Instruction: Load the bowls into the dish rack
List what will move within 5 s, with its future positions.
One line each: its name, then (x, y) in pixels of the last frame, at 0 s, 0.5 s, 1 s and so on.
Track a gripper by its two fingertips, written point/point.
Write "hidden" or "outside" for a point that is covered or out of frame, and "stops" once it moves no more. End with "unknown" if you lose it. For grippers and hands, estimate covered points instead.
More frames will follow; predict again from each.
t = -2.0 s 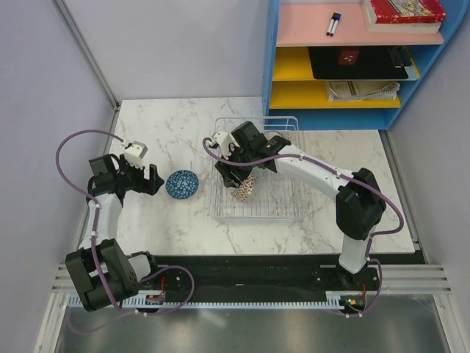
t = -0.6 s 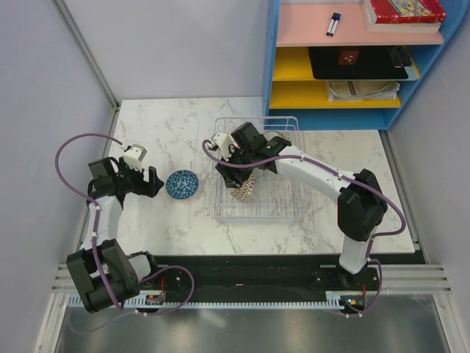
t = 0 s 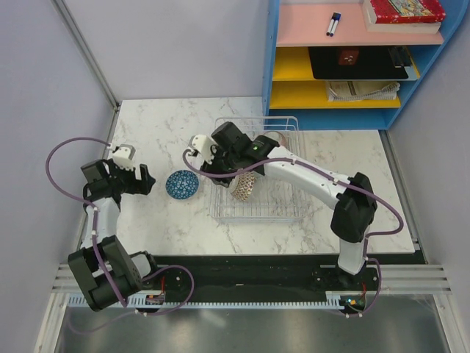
robot's left gripper: (134, 176)/(154, 179) (123, 179)/(144, 178) stops
robot's right gripper: (215, 183)/(219, 169) (195, 204)/(196, 189) (190, 208)/(189, 193) (183, 208)/(182, 193) (182, 204)/(181, 190) (185, 195)/(185, 194) (187, 200)/(186, 199) (189, 208)/(188, 200) stops

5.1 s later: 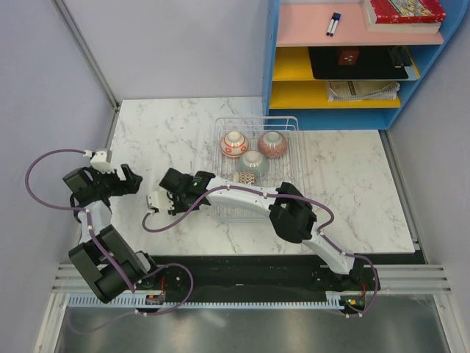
red diamond-patterned bowl with blue interior: (182, 188) (182, 188) (182, 187) (182, 187) hidden hidden hidden (258, 151) (267, 163) (271, 174) (272, 176)
robot's right gripper: (189, 207)/(188, 201) (189, 207)/(188, 201) (188, 205)/(188, 203) (187, 203)/(187, 203) (177, 184)/(177, 184) (191, 119)/(191, 119) (248, 122)/(248, 122) (274, 146)/(274, 146) (279, 166)/(279, 166) (277, 171)/(277, 171) (276, 174)/(276, 174)

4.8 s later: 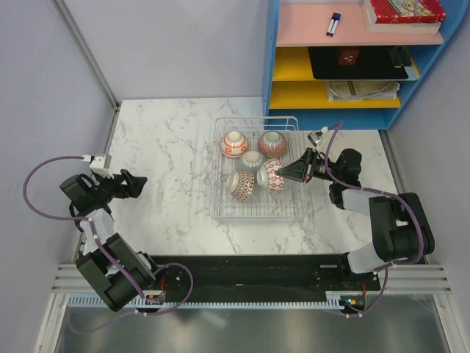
red diamond-patterned bowl with blue interior: (271, 176) (273, 177) (274, 178) (275, 180) (276, 183) stops
robot's right gripper: (276, 173)/(276, 173) (278, 174)/(278, 174) (279, 176)/(279, 176) (281, 184)/(281, 184) (281, 179)/(283, 181) (281, 174)/(286, 175) (277, 173)/(287, 172) (279, 169)/(291, 166) (277, 165)/(291, 159) (274, 145)/(294, 129) (293, 156)/(315, 135)

